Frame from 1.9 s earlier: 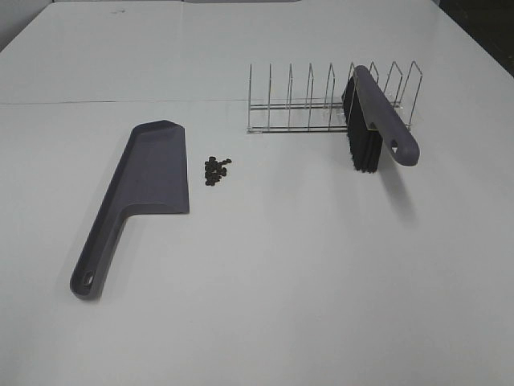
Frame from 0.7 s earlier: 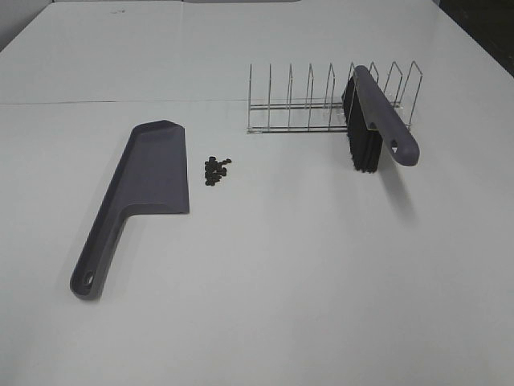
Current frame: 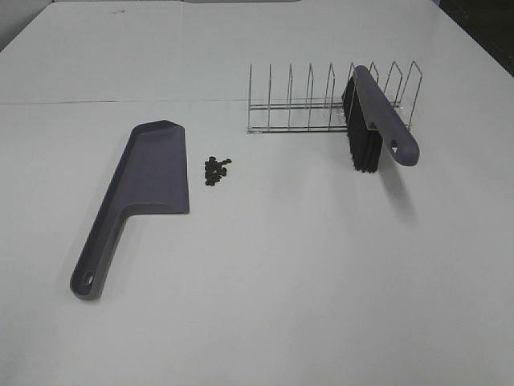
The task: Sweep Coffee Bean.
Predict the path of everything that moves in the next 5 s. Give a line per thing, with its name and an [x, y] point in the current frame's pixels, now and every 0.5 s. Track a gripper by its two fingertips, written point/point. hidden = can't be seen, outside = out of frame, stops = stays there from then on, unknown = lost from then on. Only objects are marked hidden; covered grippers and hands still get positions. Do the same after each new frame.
left gripper: outside outside outside outside outside outside outside outside [27, 151]/[87, 140] [73, 207]/[130, 202] [76, 222]/[129, 219]

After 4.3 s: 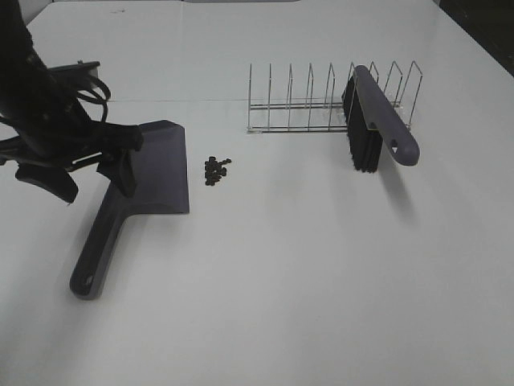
purple-gray dustpan: [135, 196] [135, 196] [135, 196] [135, 196] [137, 193] [131, 181] [124, 168] [124, 168] [124, 167] [127, 162] [128, 158]
left gripper: [72, 202]/[131, 196] [75, 217]/[129, 213] [79, 232]/[128, 230] [86, 243]/[121, 243] [90, 238]/[120, 239] [82, 226]/[112, 228] [74, 215]/[105, 216] [74, 215]/[105, 216] [74, 214]/[105, 216] [77, 210]/[108, 211] [78, 207]/[109, 209]

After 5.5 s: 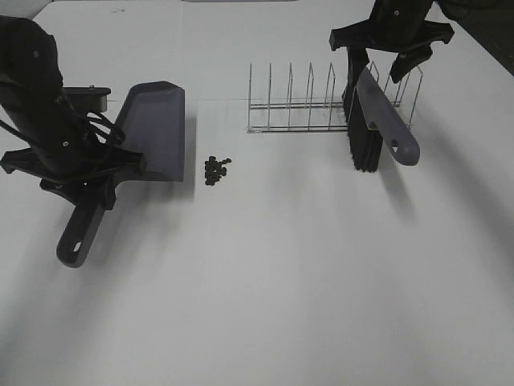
purple-gray dustpan: [128, 158] [128, 158] [128, 158] [129, 159] [129, 159] [126, 167] [121, 186] [126, 213] [132, 216] [136, 214] [138, 214]
purple-gray brush with black bristles: [375, 119] [375, 119] [377, 120] [380, 110] [386, 78] [410, 45] [409, 115] [394, 125] [351, 156] [299, 175] [252, 171]
dark coffee beans: [215, 170] [215, 170] [215, 170] [215, 170] [215, 170] [215, 170] [215, 170] [215, 170] [215, 170] [215, 170] [195, 179]
left gripper: [78, 207]/[109, 209] [78, 207]/[109, 209] [78, 207]/[109, 209] [78, 207]/[109, 209] [78, 207]/[109, 209] [74, 212]/[106, 215] [64, 231]/[98, 235] [71, 259]/[104, 263] [79, 264]/[111, 268] [84, 263]/[115, 267] [86, 262]/[117, 266]
right gripper: [352, 85]/[395, 83] [346, 119]/[389, 114] [356, 126]/[389, 120] [362, 118]/[392, 111] [368, 85]/[398, 77] [388, 50]/[421, 41] [381, 124]/[417, 115] [362, 133]/[398, 123] [324, 162]/[351, 149] [277, 183]/[300, 167] [233, 187]/[256, 168]

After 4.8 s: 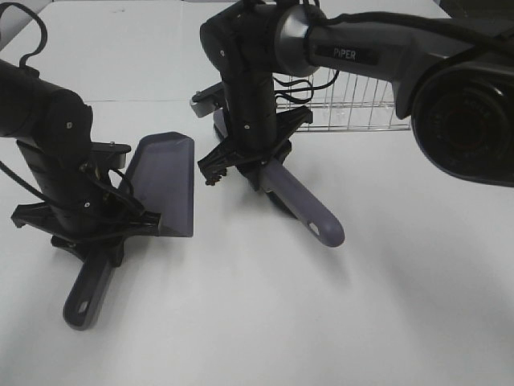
purple-gray brush with black bristles: [275, 175] [217, 165] [202, 139] [273, 94] [402, 87] [440, 130] [434, 144] [425, 141] [409, 129] [400, 127] [391, 121]
dark coffee beans: [215, 170] [165, 191] [142, 203] [142, 204] stops
right gripper: [256, 190]/[278, 171] [199, 182]/[224, 164] [183, 155]/[210, 139] [252, 105]/[280, 91] [379, 100]/[411, 87] [415, 143]/[450, 131] [409, 156]/[443, 144] [400, 152]/[433, 141] [385, 141]/[416, 129] [379, 138]/[408, 126] [373, 131]/[400, 121]

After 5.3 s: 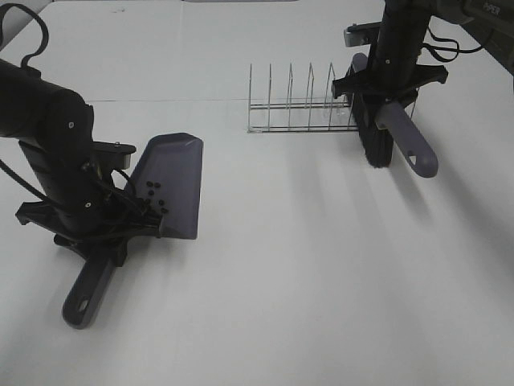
purple-gray dustpan: [141, 215] [149, 207] [156, 200] [168, 194] [186, 198] [187, 204] stops
purple-gray brush with black bristles: [385, 116] [380, 116] [375, 116] [370, 117] stops
dark coffee beans: [146, 204] [153, 197] [159, 190] [170, 185] [187, 189] [187, 196] stops
left gripper: [88, 262]/[119, 266] [96, 255]/[127, 258] [104, 247]/[135, 251] [117, 241]/[147, 245] [137, 245]/[167, 248] [122, 237]/[158, 242] [69, 200]/[124, 210] [33, 175]/[101, 189] outside outside outside
right gripper: [368, 126]/[395, 117] [373, 105]/[415, 97] [378, 84]/[435, 77] [390, 85]/[461, 78] [428, 144]/[499, 135] [451, 156]/[512, 148] outside outside outside outside outside

